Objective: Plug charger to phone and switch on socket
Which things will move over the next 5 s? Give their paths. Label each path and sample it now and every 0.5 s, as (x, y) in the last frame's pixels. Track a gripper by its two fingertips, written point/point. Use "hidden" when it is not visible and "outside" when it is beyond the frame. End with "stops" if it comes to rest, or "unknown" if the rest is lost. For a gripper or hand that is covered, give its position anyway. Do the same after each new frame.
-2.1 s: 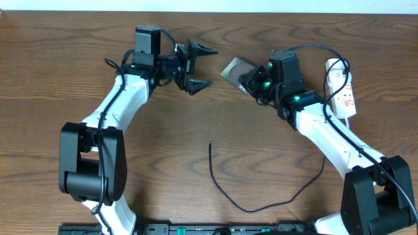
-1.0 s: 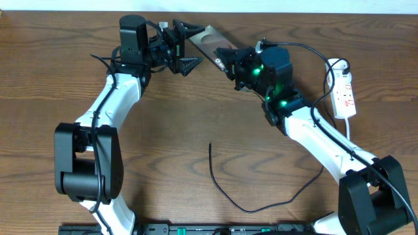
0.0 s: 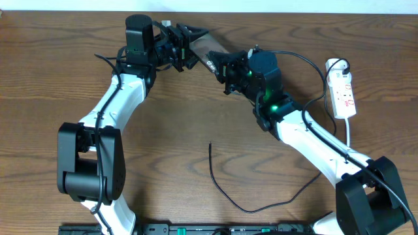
Galaxy smartphone: (216, 60) (216, 60) (214, 59) (212, 58) (162, 46) (129, 46) (122, 48) stops
robot's left gripper: (205, 48)/(206, 31) (208, 43)/(208, 36) (208, 41)/(208, 39) (207, 40)/(207, 39) (155, 30)/(155, 29) (127, 35)/(127, 34) (122, 36)/(122, 35) stops
robot's right gripper: (210, 55)/(210, 55) (208, 56)/(208, 56) (209, 55)/(208, 55) (209, 39)/(208, 68) (210, 43)/(215, 69) (202, 79)/(222, 96) (199, 105)/(229, 108) (198, 122)/(226, 129) (195, 143)/(223, 145) (198, 151)/(224, 153) (207, 151)/(216, 152)

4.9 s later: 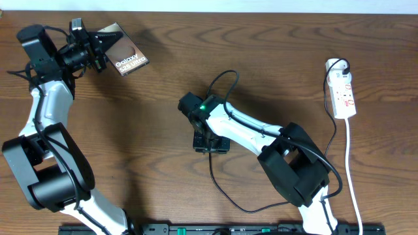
Galaxy smartphone: (123, 49) (123, 49) (123, 49) (123, 49) (123, 50) (132, 48) (140, 45) (139, 40) (141, 37) stops
black charger cable: (288, 155) (288, 155) (287, 153) (286, 151) (273, 133) (270, 134) (267, 135) (263, 130) (262, 128) (261, 125) (261, 123)
robot's left gripper: (122, 36)/(122, 35) (122, 36)/(122, 35) (122, 36)/(122, 35) (122, 36)/(122, 35) (123, 36)/(123, 35) (145, 31)/(145, 31) (145, 28)/(145, 27) (142, 23)/(142, 22) (144, 19)/(144, 19) (146, 18)/(146, 18) (145, 15)/(145, 14)
robot's right gripper: (205, 151)/(218, 152) (210, 151)/(214, 152) (212, 151)/(212, 151) (204, 145)/(204, 145) (186, 101)/(186, 101) (179, 106)/(179, 106) (175, 110)/(175, 110) (169, 98)/(169, 98) (167, 95)/(167, 95) (168, 88)/(168, 88) (167, 84)/(167, 84)

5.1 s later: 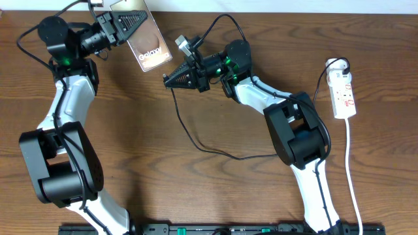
Galaxy smartphone: (141, 33) (142, 33) (145, 34) (146, 35) stops
robot's left gripper: (145, 14)/(145, 14) (146, 14)/(146, 14) (149, 15)/(149, 15) (151, 17)/(151, 17) (155, 17)/(155, 17) stops

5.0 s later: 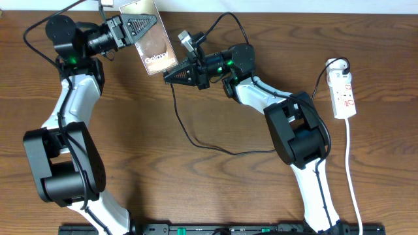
Galaxy smartphone: (149, 36) (148, 35) (147, 34) (146, 33) (146, 33) (146, 33) (144, 34) (138, 36) (135, 36) (124, 34) (118, 34)
black charger cable: (260, 120) (260, 119) (259, 118) (259, 117) (259, 117) (259, 117) (259, 118) (259, 118) (261, 120) (268, 126) (278, 128)
robot's left gripper: (155, 19)/(156, 19) (155, 19)/(155, 19) (153, 16)/(153, 16) (152, 15)/(152, 15) (152, 15)/(152, 16) (153, 16)/(153, 17) (149, 17)/(149, 17) (141, 18)/(141, 18) (141, 18)/(141, 18) (117, 16)/(117, 15) (117, 16)/(117, 16)
robot's right gripper: (167, 78)/(167, 78) (166, 75)/(166, 75) (164, 72)/(164, 72) (163, 70)/(163, 70) (164, 70)/(164, 70) (164, 71)/(164, 71) (164, 72)/(164, 72) (163, 70)/(163, 70) (163, 74)/(163, 74) (182, 79)/(182, 79) (191, 79)/(191, 79)

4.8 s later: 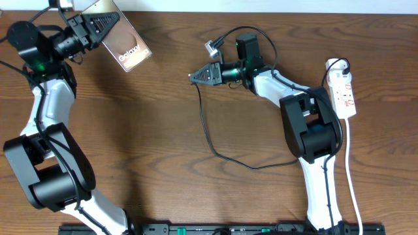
black charger cable: (276, 127) (282, 129) (289, 131) (290, 131) (290, 131) (290, 131) (289, 131) (289, 131) (272, 131) (260, 127) (256, 121)
robot's right gripper: (191, 78)/(191, 78) (193, 78)/(193, 78) (220, 83)/(229, 81) (214, 84)/(243, 81) (208, 95)/(233, 93) (217, 95)/(224, 94) (214, 96)/(228, 96) (221, 97)/(221, 97) (180, 99)/(180, 99) (162, 99)/(162, 99) (153, 76)/(153, 76)

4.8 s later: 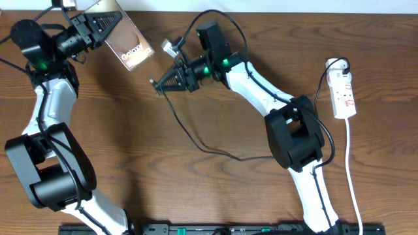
Galaxy smartphone: (120, 33) (120, 34) (121, 36) (121, 37) (121, 37) (124, 37) (125, 37) (125, 38) (126, 38) (125, 40) (117, 43)
black charger cable: (257, 122) (255, 120) (253, 117) (252, 116) (252, 116) (252, 116) (252, 116) (252, 117) (252, 117) (251, 117) (248, 117)
robot's left gripper: (120, 15)/(120, 14) (119, 17)/(119, 16) (121, 19)/(121, 18) (121, 20)/(121, 19) (122, 20)/(122, 20) (126, 20)/(126, 20) (126, 20)/(126, 20) (127, 21)/(127, 21) (129, 22)/(129, 22) (131, 23)/(131, 23) (115, 26)/(115, 25)
robot's right gripper: (157, 87)/(157, 87) (151, 72)/(151, 72) (152, 74)/(152, 74) (152, 74)/(152, 74) (152, 74)/(152, 74) (152, 75)/(152, 75) (152, 75)/(152, 75) (152, 75)/(152, 75) (150, 74)/(150, 74) (150, 73)/(150, 72) (149, 73)/(150, 69)

